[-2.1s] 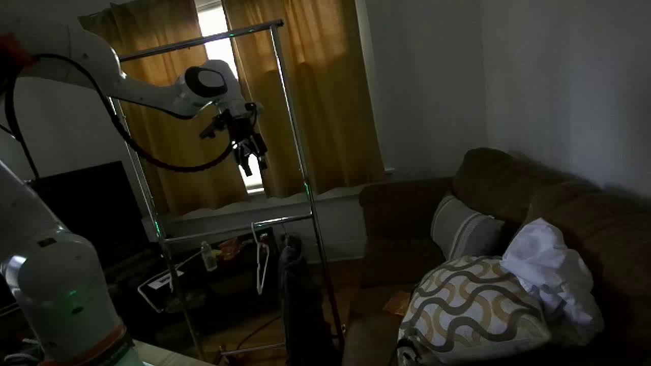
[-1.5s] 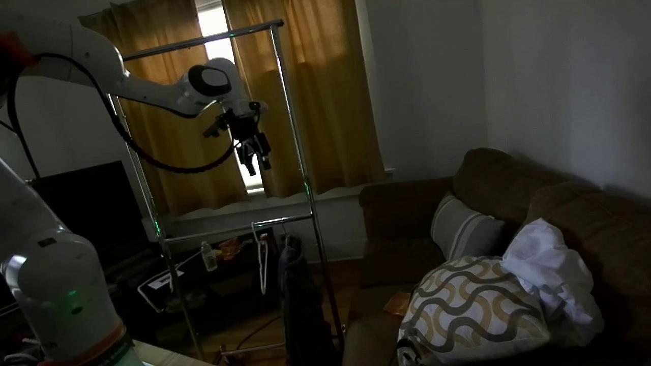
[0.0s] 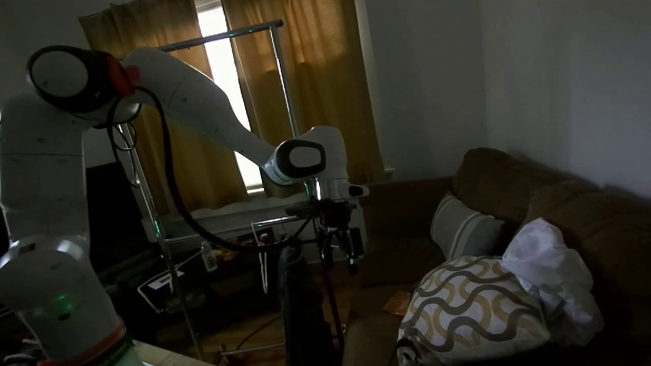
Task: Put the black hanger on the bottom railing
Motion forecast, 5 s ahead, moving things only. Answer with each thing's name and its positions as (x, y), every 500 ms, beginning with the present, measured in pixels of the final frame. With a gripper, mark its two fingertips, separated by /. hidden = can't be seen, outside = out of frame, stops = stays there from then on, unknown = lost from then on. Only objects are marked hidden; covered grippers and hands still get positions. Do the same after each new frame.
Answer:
gripper: (353, 274)/(330, 269) (351, 298)/(327, 287) (375, 350)/(347, 334) outside/(361, 350) outside/(374, 363) outside outside outside outside outside outside

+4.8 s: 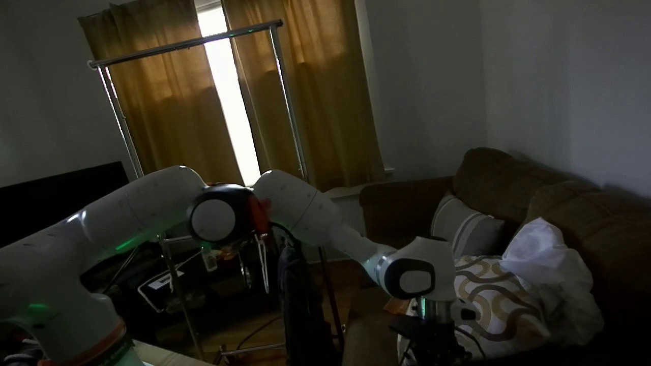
black hanger: hidden (426, 355) (404, 333) (392, 324) (383, 316) (412, 338) stops
gripper: outside (439, 363)/(432, 361) (426, 333)/(420, 334) (410, 317)/(404, 319) (396, 299)/(390, 302) (394, 296)/(388, 299) (391, 286)/(378, 293) (376, 268)/(352, 284) (377, 273)/(352, 289) (392, 287)/(364, 293) (420, 308)/(392, 303)

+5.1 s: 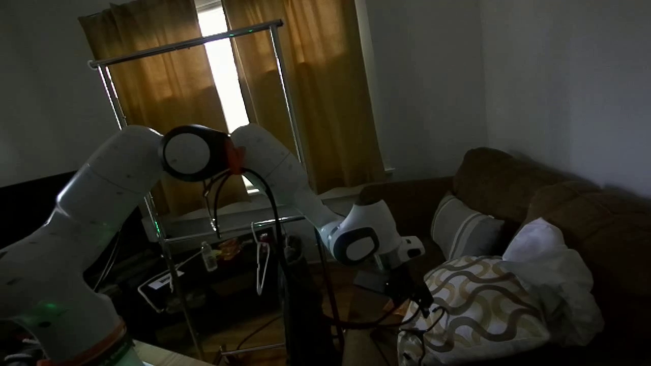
black hanger: (412, 343) (412, 343) (412, 343) (412, 342) (408, 340) (394, 325) (379, 308) (366, 294) (358, 284) (346, 268) (331, 250)
gripper: (426, 314)/(399, 306) (439, 322)/(414, 310) (447, 326)/(423, 313) (446, 333)/(428, 323) (436, 322)/(433, 320) (426, 307)/(424, 306) (403, 270)/(401, 269) (380, 254)/(379, 254) (378, 253)/(377, 252) (366, 228)/(365, 228) (345, 211)/(344, 211)

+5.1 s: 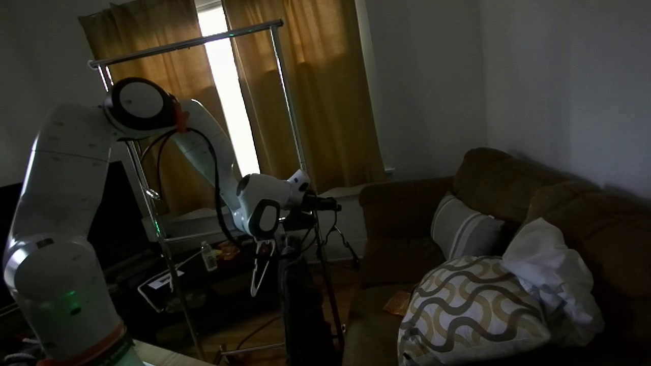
black hanger: (327, 245) (312, 235) (302, 228) (298, 227) (299, 226) (296, 228) (292, 231) (288, 232) (282, 229) (277, 229) (273, 235)
gripper: (339, 208)/(338, 208) (319, 197)/(318, 198) (305, 195)/(303, 195) (303, 194)/(301, 194) (305, 192)/(304, 192) (302, 197)/(301, 197) (295, 202)/(294, 203) (302, 203)/(301, 204) (299, 201)/(298, 201) (279, 198)/(277, 198) (280, 205)/(279, 206)

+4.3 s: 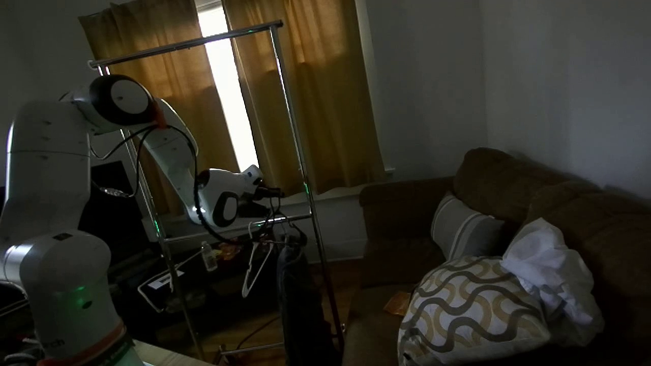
black hanger: (278, 227) (274, 233) (272, 239) (275, 242) (276, 246) stops
gripper: (282, 195)/(280, 195) (281, 204)/(280, 204) (278, 208)/(276, 208) (282, 210)/(281, 210) (282, 213)/(281, 213) (280, 218)/(279, 218) (280, 218)/(279, 218) (279, 220)/(278, 220) (279, 222)/(278, 222) (280, 222)/(277, 222) (280, 223)/(271, 222)

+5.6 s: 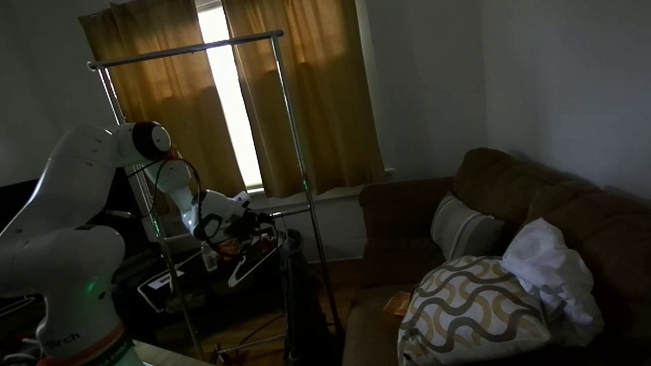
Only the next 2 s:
gripper: (273, 222)/(260, 226) (270, 221)/(254, 226) (266, 219)/(249, 225) (256, 212)/(237, 218) (253, 210)/(234, 216)

